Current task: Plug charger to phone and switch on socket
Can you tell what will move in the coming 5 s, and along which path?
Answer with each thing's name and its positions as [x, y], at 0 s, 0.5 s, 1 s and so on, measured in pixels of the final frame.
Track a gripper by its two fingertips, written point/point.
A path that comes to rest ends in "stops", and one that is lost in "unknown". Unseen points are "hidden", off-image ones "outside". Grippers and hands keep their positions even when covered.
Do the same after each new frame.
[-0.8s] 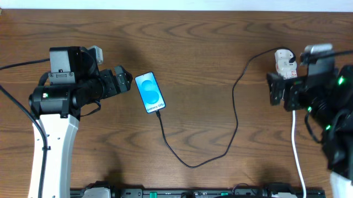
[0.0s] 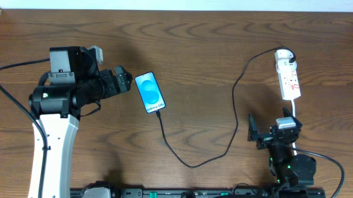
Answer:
left gripper: [131, 76]/[132, 79] [131, 76]/[132, 79] [131, 76]/[132, 79] [131, 76]/[132, 79] [120, 74]/[122, 75] [101, 82]/[119, 82] [89, 101]/[126, 102] [97, 109]/[129, 113] [95, 110]/[127, 114] stops

